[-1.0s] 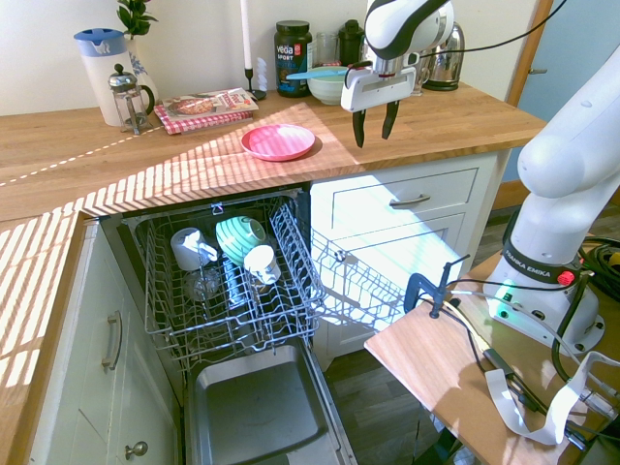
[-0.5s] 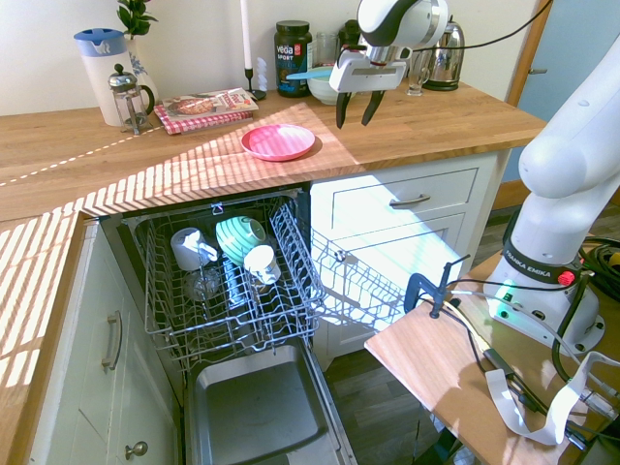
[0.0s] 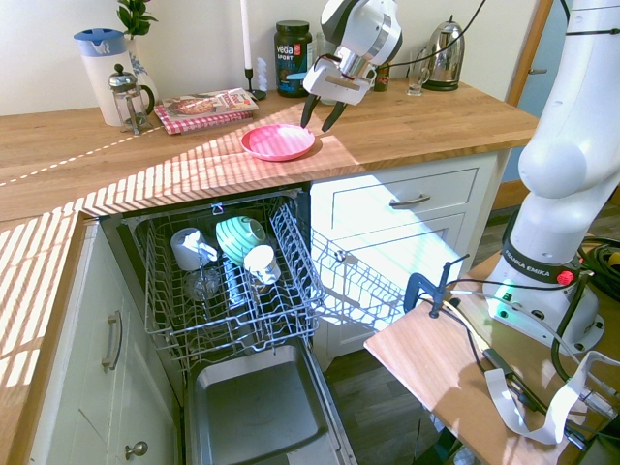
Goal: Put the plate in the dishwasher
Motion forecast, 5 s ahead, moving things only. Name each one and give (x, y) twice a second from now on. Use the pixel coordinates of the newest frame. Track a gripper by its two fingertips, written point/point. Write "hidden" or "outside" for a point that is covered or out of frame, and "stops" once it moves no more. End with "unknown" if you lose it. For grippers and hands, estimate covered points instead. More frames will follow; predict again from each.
pink plate: (278, 142) (278, 142) (278, 142) (272, 145) (270, 146) (247, 135) (187, 157) (196, 243) (198, 237) (197, 259) (193, 272)
robot gripper: (303, 128)/(324, 131) (294, 130)/(313, 134) (291, 136)/(306, 137) (294, 140)/(300, 139) (292, 140)/(295, 139) (262, 119)/(266, 116) (196, 124)/(200, 120) (197, 216)/(199, 210) (191, 229)/(193, 224) (181, 254)/(183, 248) (171, 264)/(175, 251)

